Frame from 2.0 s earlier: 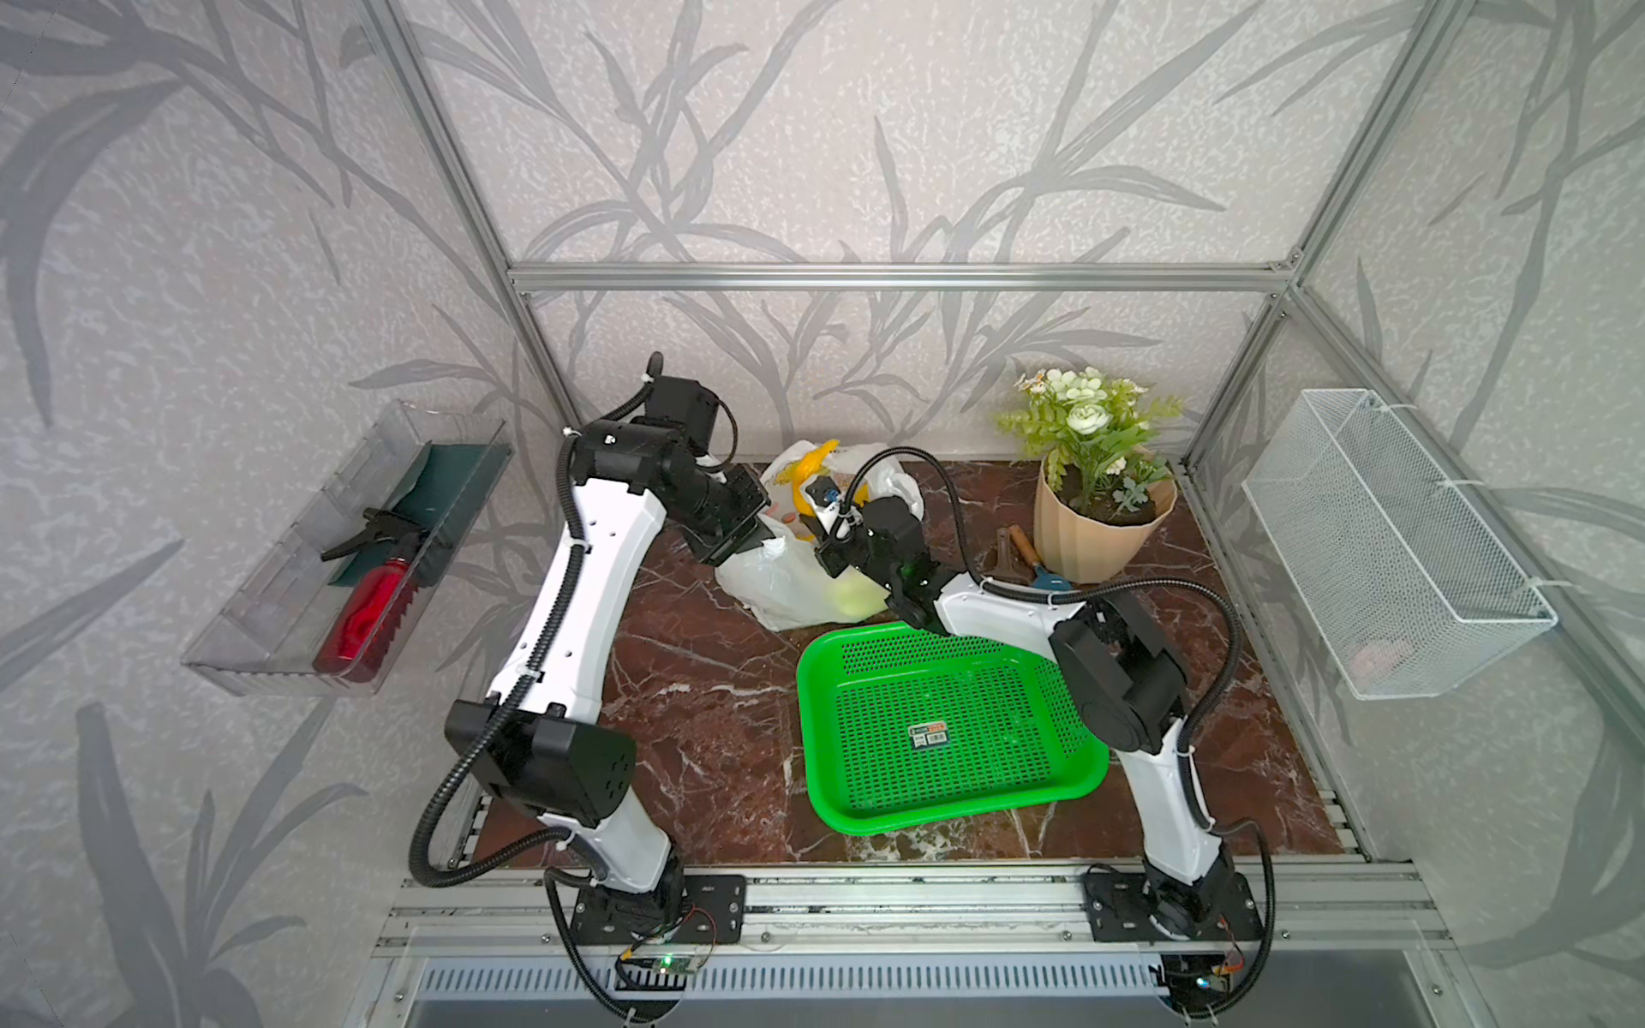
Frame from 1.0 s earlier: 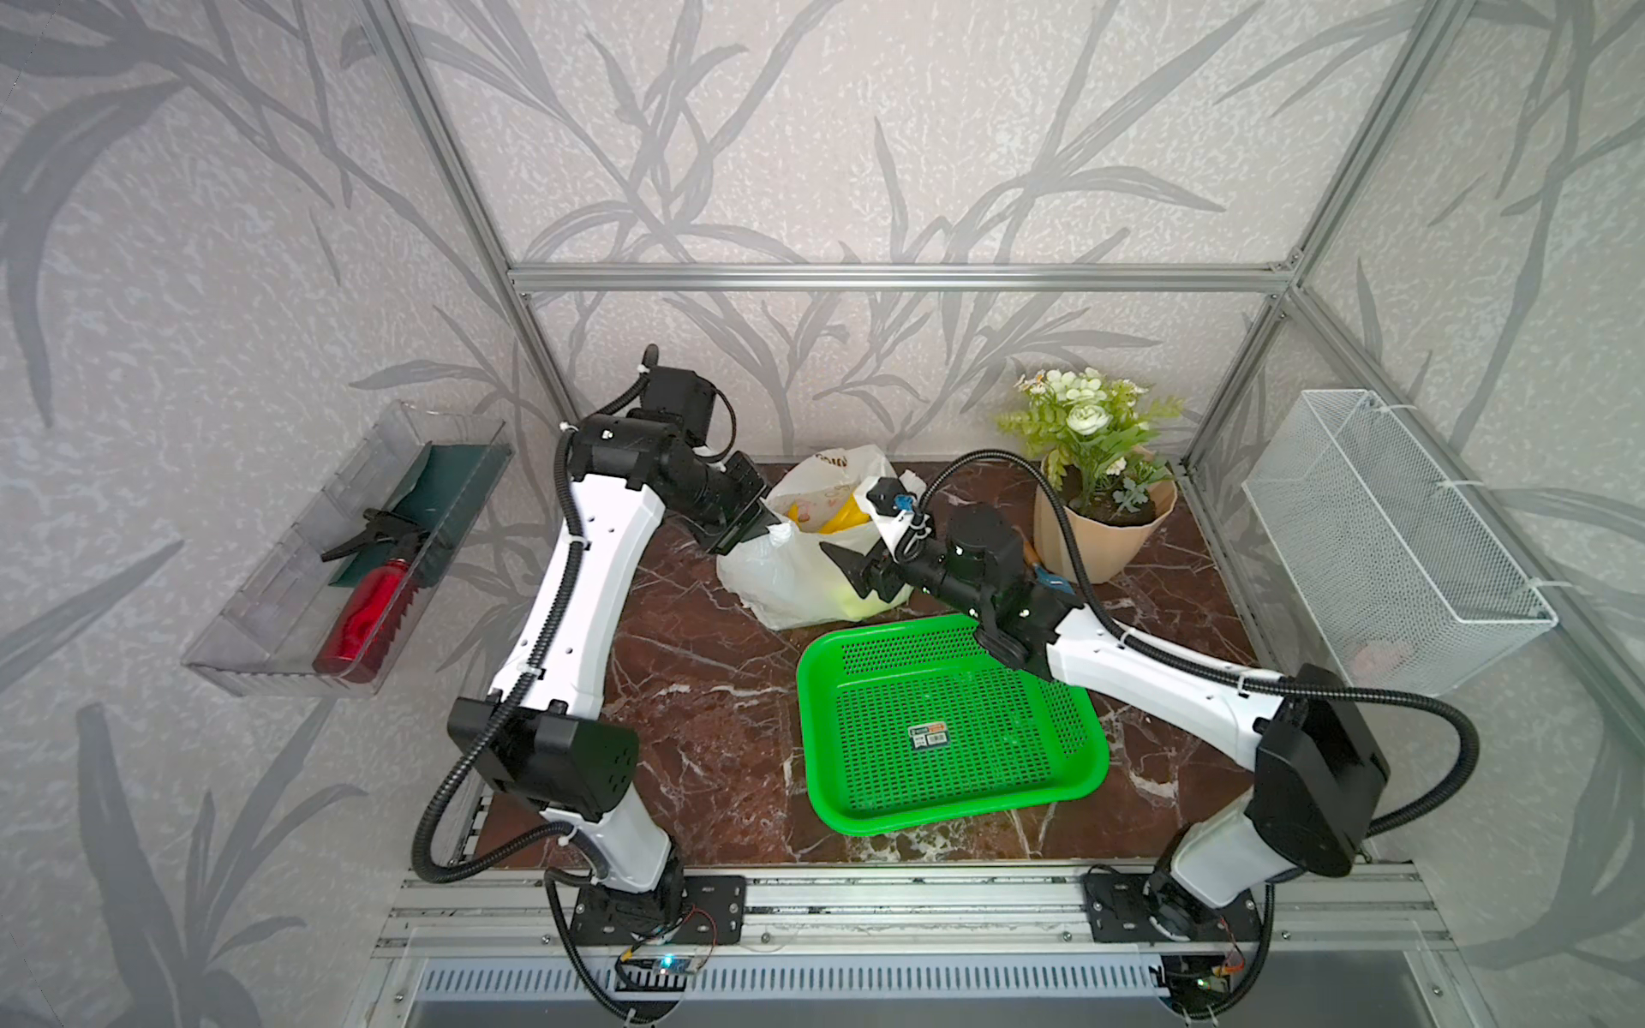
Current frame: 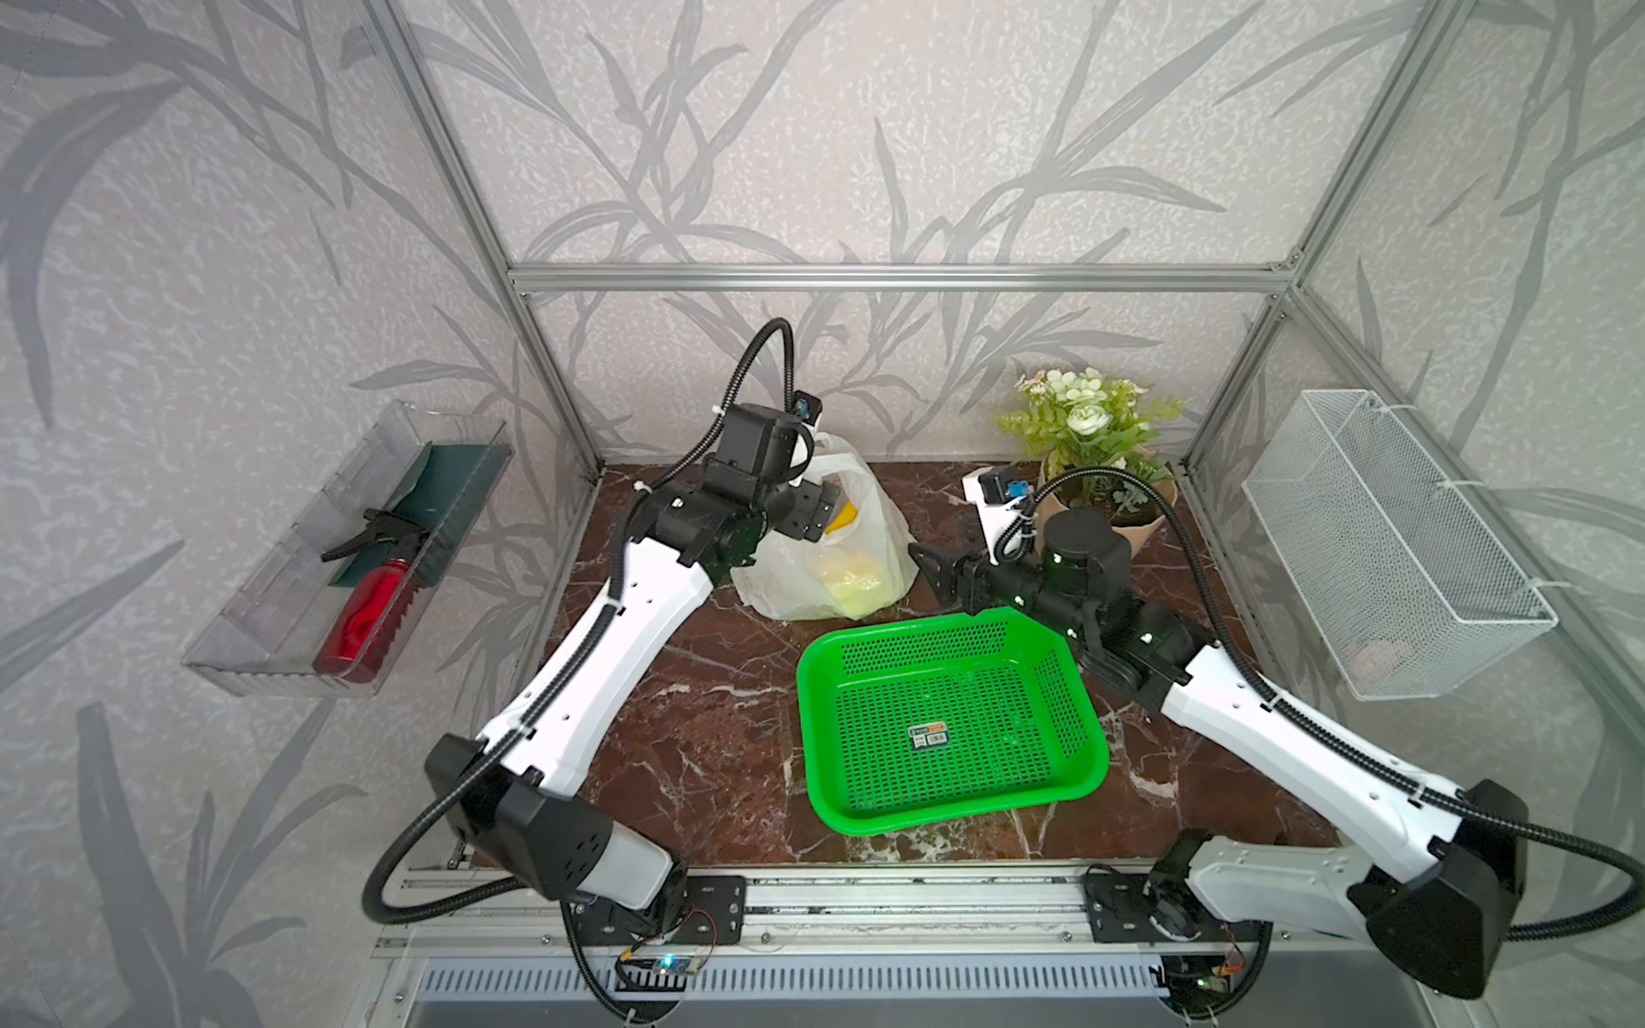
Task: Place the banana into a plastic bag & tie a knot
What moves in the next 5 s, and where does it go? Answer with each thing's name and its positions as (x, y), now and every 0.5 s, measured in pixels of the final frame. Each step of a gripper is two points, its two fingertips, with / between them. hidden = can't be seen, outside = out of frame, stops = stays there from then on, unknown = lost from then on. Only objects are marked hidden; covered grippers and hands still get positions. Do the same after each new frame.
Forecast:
robot's left gripper: (763, 468)/(824, 495) (771, 457)/(812, 471) (776, 480)/(819, 487) (800, 485)/(801, 485) (801, 467)/(802, 467) (810, 468)/(811, 467) (805, 469)/(805, 469) (802, 466)/(803, 465) (790, 471)/(790, 471) (764, 481)/(765, 481) (756, 490)/(757, 489)
robot's right gripper: (909, 549)/(952, 523) (915, 540)/(957, 522) (910, 541)/(951, 523) (909, 538)/(947, 521) (809, 562)/(850, 523) (749, 494)/(804, 458) (752, 466)/(771, 458) (759, 505)/(764, 502) (748, 533)/(784, 514) (785, 509)/(832, 475) (847, 512)/(894, 475)

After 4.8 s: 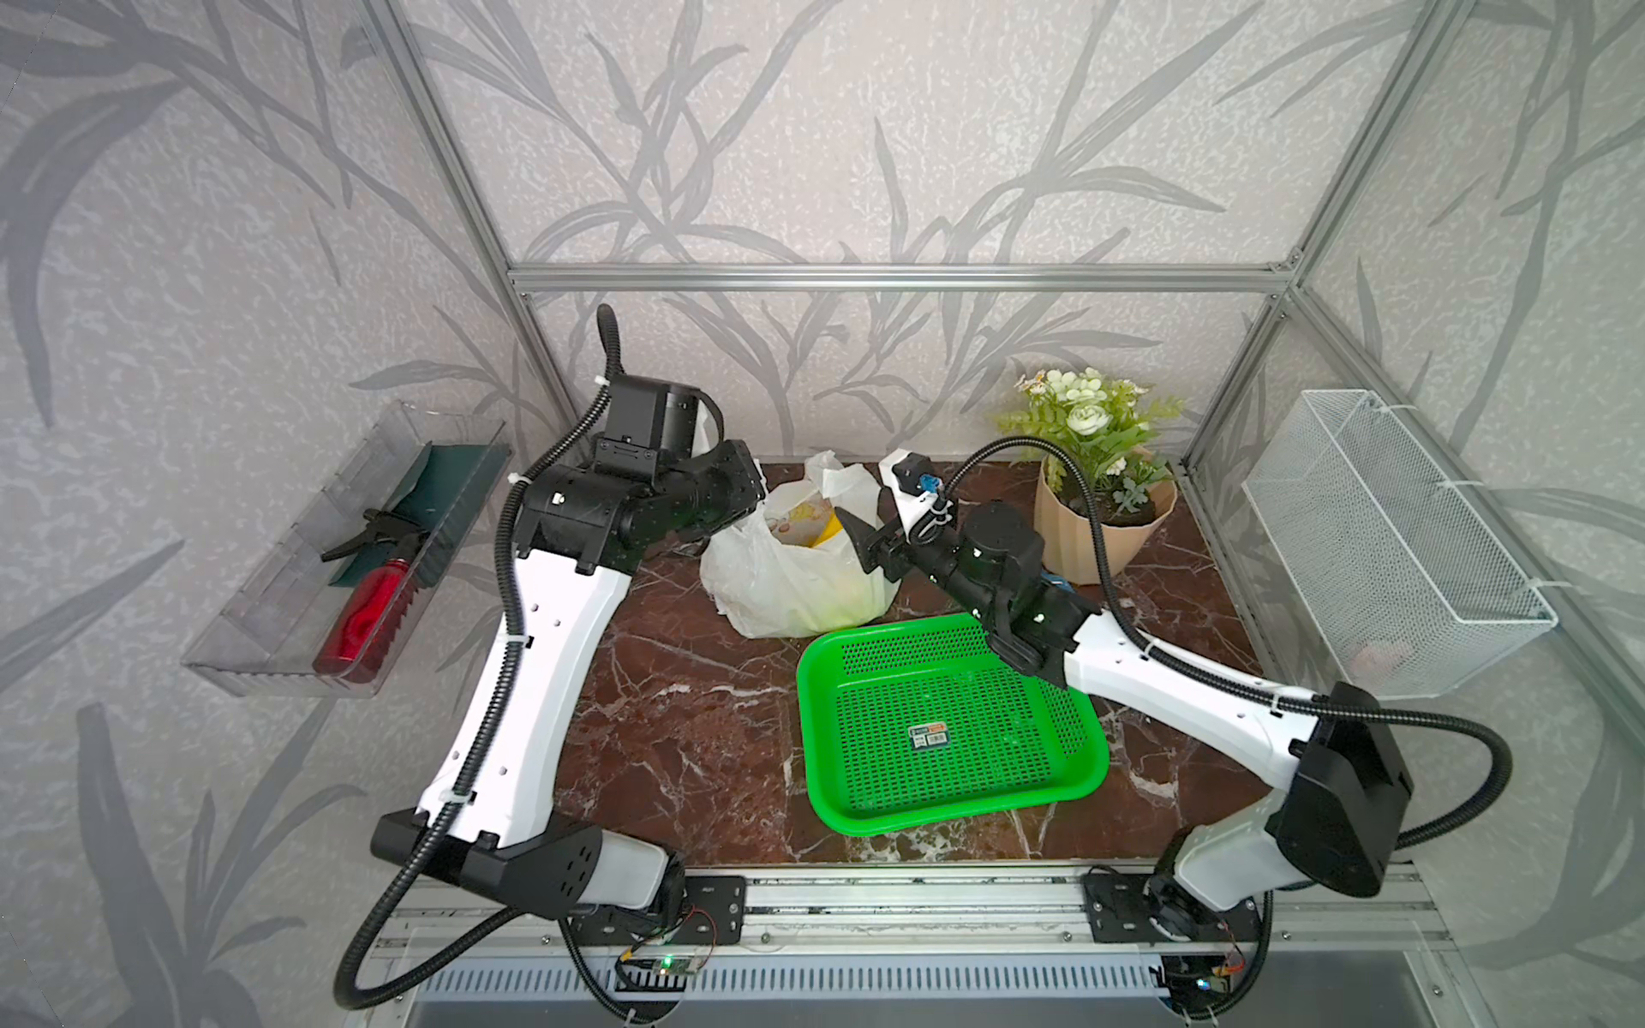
yellow banana: (822, 532) (821, 534) (823, 535) (827, 530) (826, 529) (826, 528) (827, 527) (817, 532) (804, 539) (795, 547) (799, 557)
robot's left gripper: (757, 486)/(758, 486) (755, 491)/(756, 491) (729, 474)/(775, 458) (814, 419)/(872, 424) (799, 462)/(852, 464) (818, 459)/(850, 458) (827, 474)/(853, 472) (838, 457)/(839, 457) (834, 458)/(835, 458) (833, 468)/(834, 468) (825, 486)/(826, 486)
robot's right gripper: (839, 508)/(889, 472) (817, 507)/(848, 478) (835, 506)/(836, 505) (859, 489)/(861, 489) (865, 488)/(867, 487) (865, 487)/(867, 487) (864, 485)/(865, 484) (859, 489)/(864, 487) (810, 490)/(851, 464) (807, 480)/(823, 472) (811, 516)/(843, 498)

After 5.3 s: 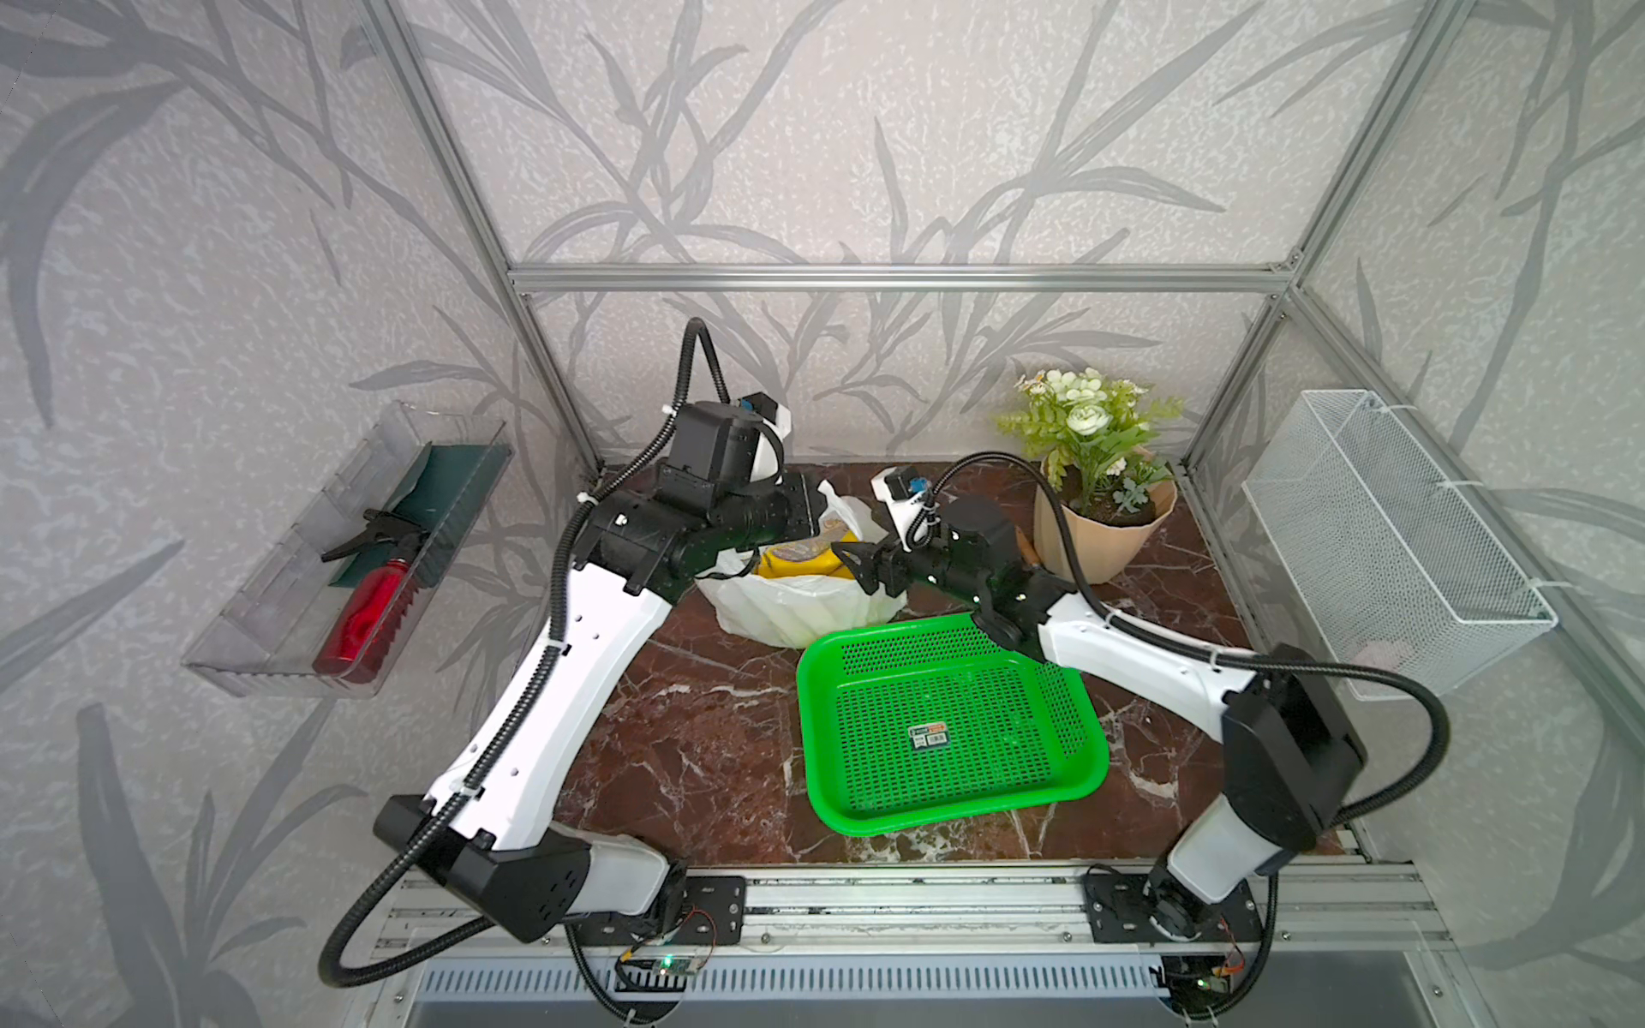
robot's left gripper: (826, 502)/(827, 502) (815, 561)/(815, 561) (793, 580)/(794, 579) (792, 580)/(793, 580) (792, 580)/(793, 580) (792, 580)/(793, 580) (774, 570)/(774, 570) (770, 544)/(770, 544) (766, 548)/(772, 535) (754, 593)/(763, 543) (780, 607)/(803, 542)
robot's right gripper: (832, 547)/(869, 517) (871, 553)/(897, 528) (781, 521)/(806, 509) (758, 530)/(789, 527) (750, 526)/(764, 524) (758, 523)/(759, 523) (822, 515)/(823, 515) (848, 550)/(849, 550) (824, 596)/(826, 596) stops

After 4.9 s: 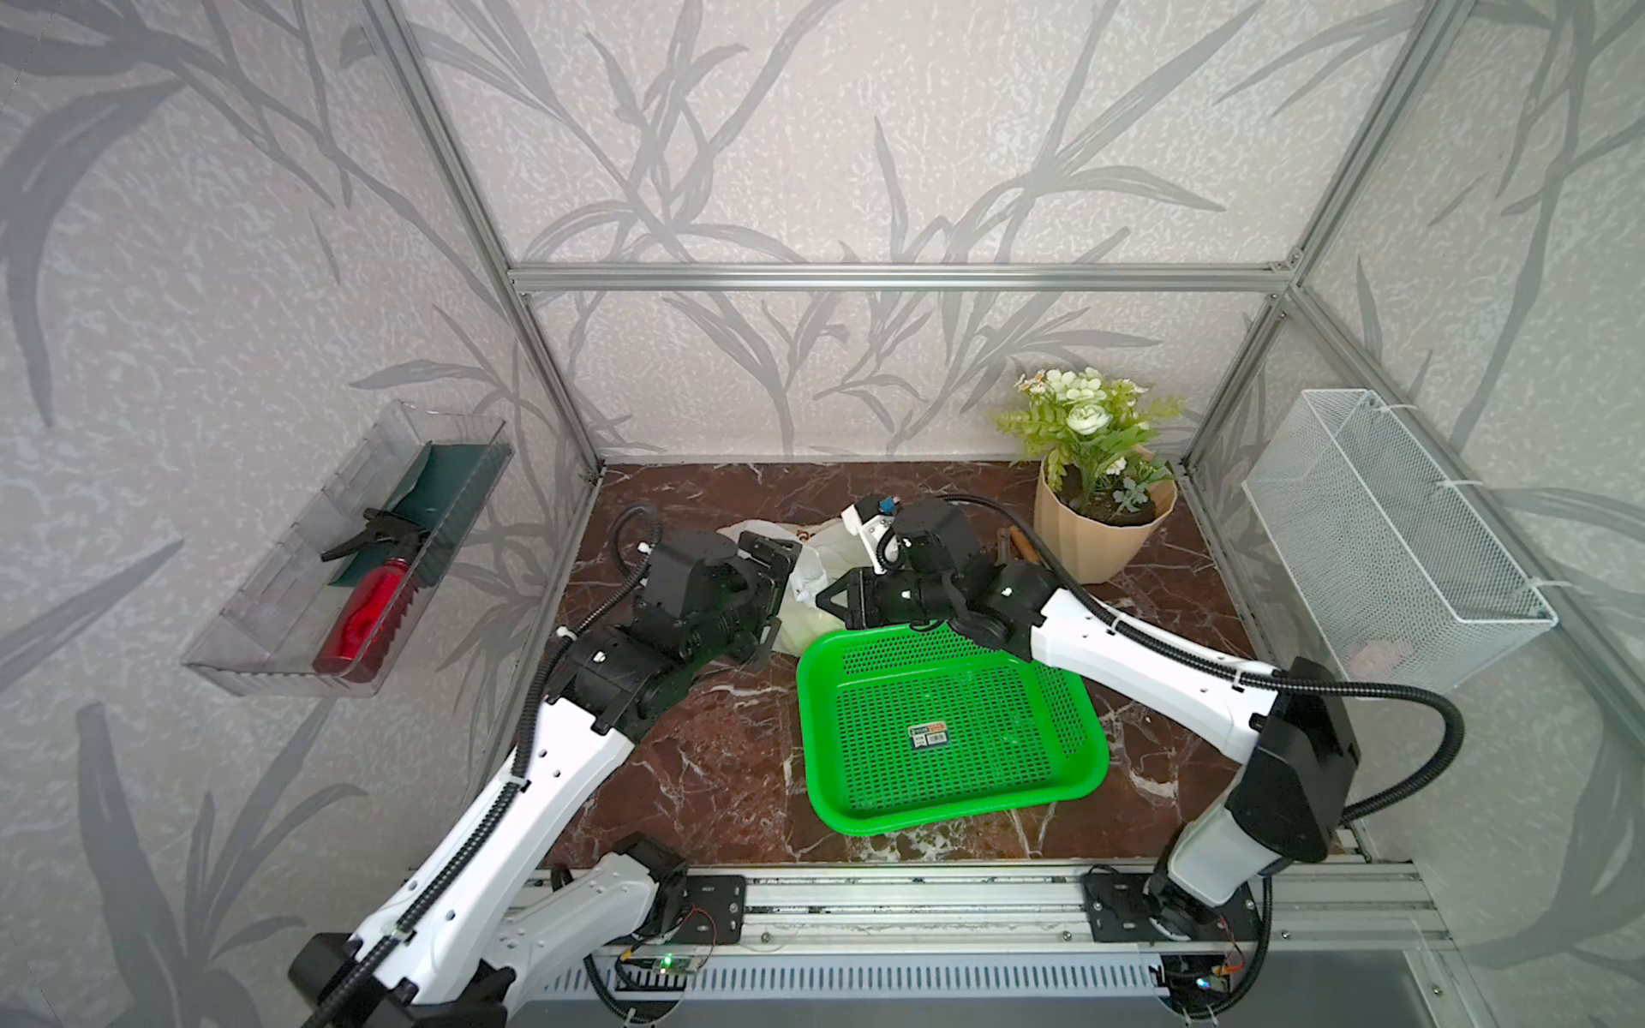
robot's left gripper: (777, 616)/(796, 548) (776, 585)/(813, 534) (774, 572)/(807, 531) (787, 571)/(814, 535) (798, 588)/(819, 563) (800, 580)/(814, 565) (803, 564)/(803, 564) (802, 564)/(802, 563) (798, 566)/(798, 565) (804, 557)/(804, 557) (807, 549)/(808, 549)
robot's right gripper: (816, 602)/(818, 602) (816, 604)/(817, 604) (817, 610)/(819, 610) (821, 622)/(822, 622) (822, 630)/(824, 630) (822, 634)/(823, 633) (827, 642)/(828, 642) (803, 612)/(804, 613) (793, 575)/(794, 576) (830, 601)/(846, 619) (832, 565)/(844, 610)

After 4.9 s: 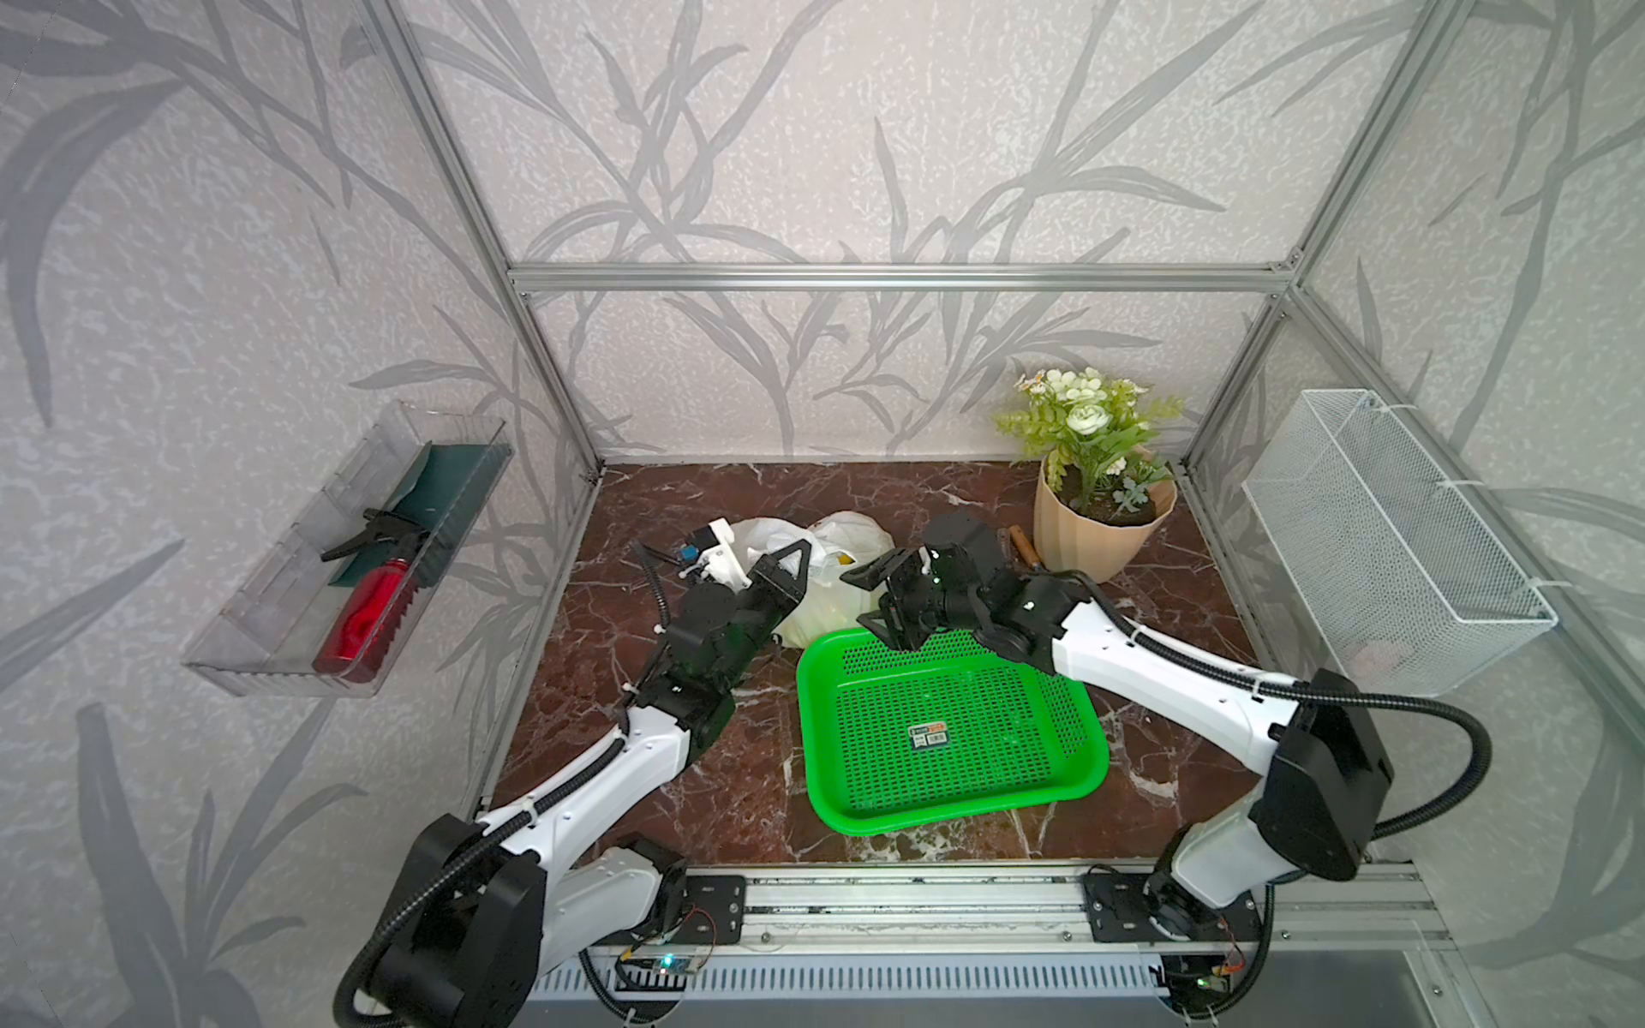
robot's left gripper: (806, 545)/(807, 544) (810, 554)/(810, 554) (809, 560)/(810, 560) (811, 563)/(811, 563) (812, 564)/(813, 564) (816, 571)/(817, 570) (803, 573)/(832, 556) (745, 572)/(786, 529) (731, 531)/(762, 487) (773, 527)/(791, 499) (784, 534)/(811, 495)
robot's right gripper: (843, 577)/(858, 616) (805, 544)/(810, 596) (797, 547)/(800, 591) (825, 549)/(829, 600) (809, 552)/(813, 592) (807, 567)/(808, 576) (805, 566)/(806, 567) (792, 553)/(793, 555) (807, 469)/(808, 470) (825, 526)/(825, 527) (834, 528)/(834, 529)

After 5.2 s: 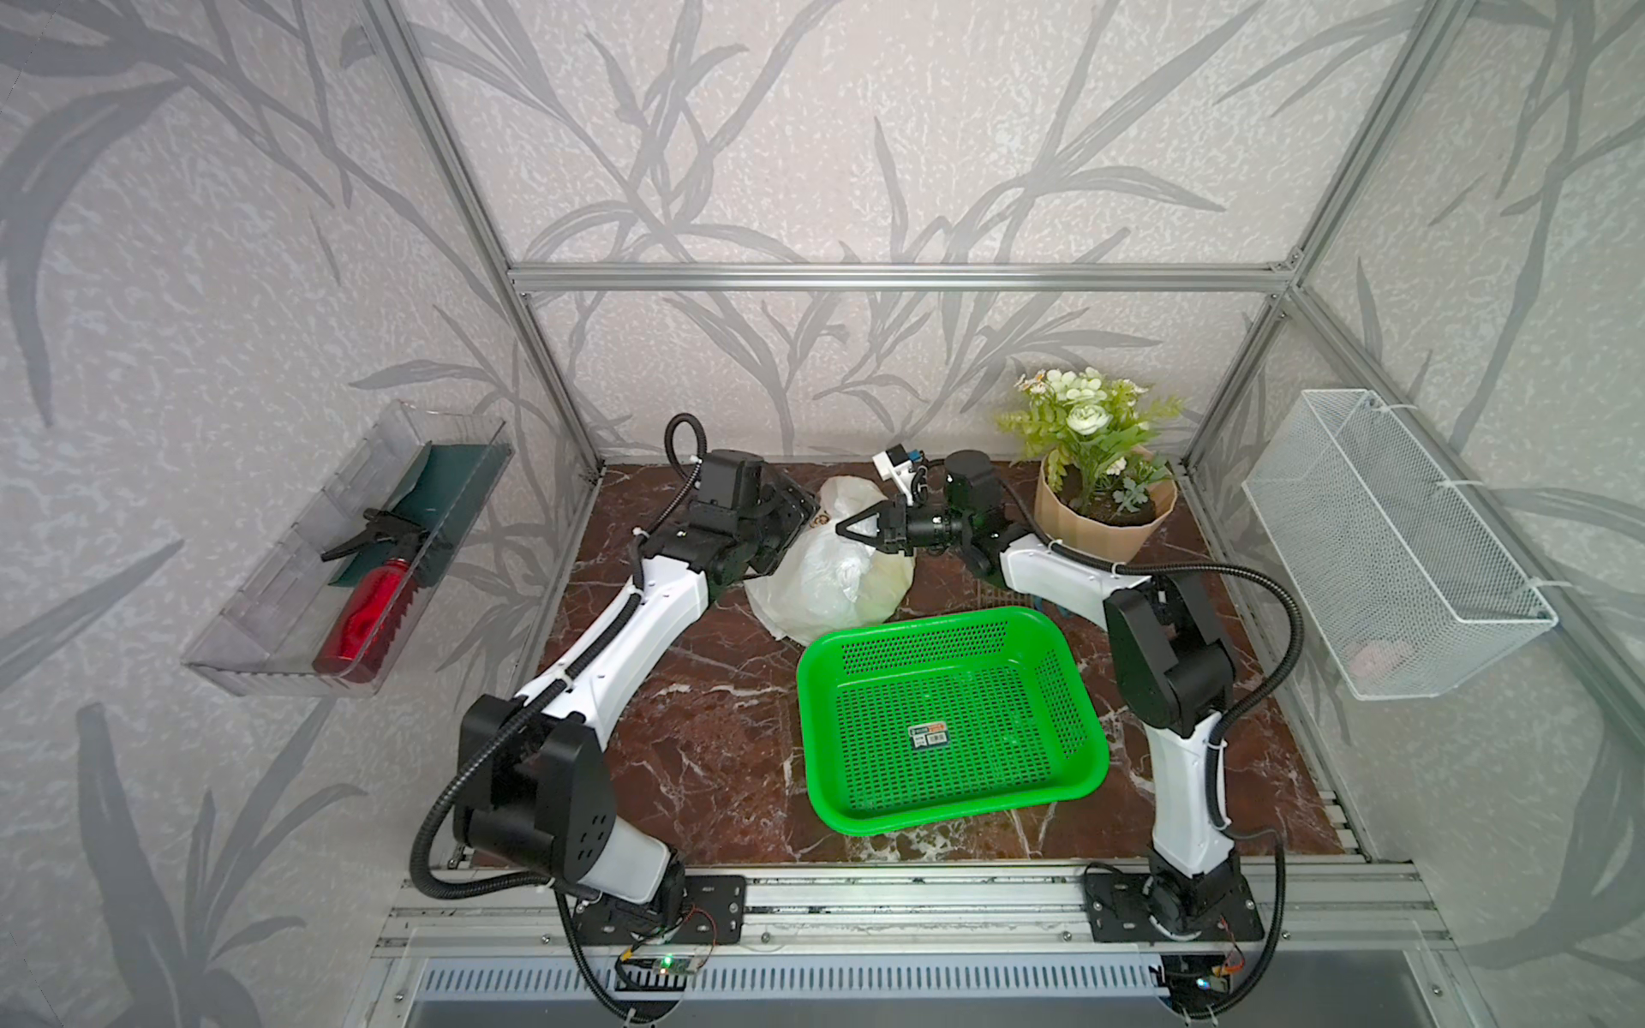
robot's left gripper: (789, 538)/(816, 499) (806, 543)/(825, 504) (823, 545)/(831, 517) (814, 527)/(814, 526) (785, 525)/(785, 524) (782, 540)/(782, 539) (802, 518)/(802, 517) (817, 532)/(820, 526) (817, 522)/(822, 509) stops

